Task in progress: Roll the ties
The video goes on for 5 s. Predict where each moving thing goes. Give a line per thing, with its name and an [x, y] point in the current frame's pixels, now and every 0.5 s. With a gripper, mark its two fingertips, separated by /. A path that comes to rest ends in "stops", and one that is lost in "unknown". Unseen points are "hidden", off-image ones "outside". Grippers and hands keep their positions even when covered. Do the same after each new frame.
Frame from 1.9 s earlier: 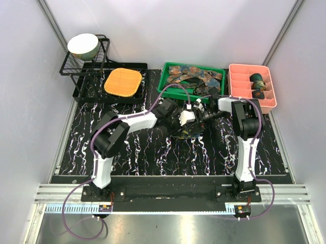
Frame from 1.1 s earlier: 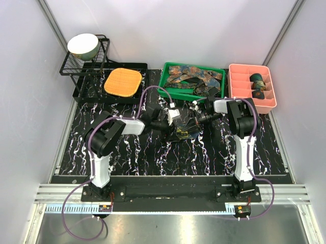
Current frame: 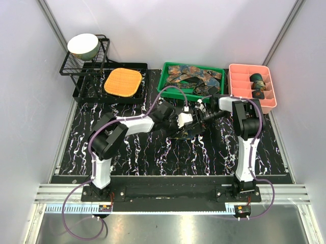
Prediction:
left gripper: [181, 135]/[185, 130] [183, 135]/[188, 131] [179, 136]/[184, 130] [179, 137]/[184, 130] [180, 137]/[185, 130] [180, 137]/[186, 130] [181, 137]/[187, 130] [181, 137]/[187, 130] [181, 137]/[188, 130] [180, 141]/[189, 132] [181, 141]/[191, 133]

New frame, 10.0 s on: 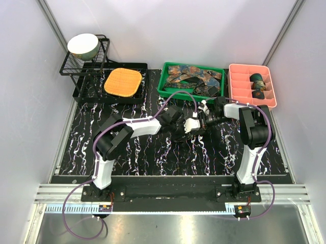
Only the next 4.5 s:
dark blue tie with yellow pattern: [191, 132] [190, 131] [201, 123] [252, 83] [265, 89] [265, 98] [263, 101] stops
left gripper: [180, 141]/[191, 134] [174, 146]/[185, 137] [164, 141]/[175, 132] [163, 135]/[174, 123] [162, 135]/[173, 123] [162, 136]/[173, 124] [161, 137]/[172, 124] [160, 139]/[171, 126] [160, 138]/[171, 125] [159, 130]/[169, 117]
right gripper: [191, 128]/[193, 133] [191, 128]/[193, 132] [201, 120]/[205, 124] [255, 80]/[256, 85] [266, 85]/[268, 90] [266, 95]/[268, 99] [264, 98]/[267, 102] [263, 99]/[266, 103] [262, 97]/[269, 101] [266, 82]/[283, 85]

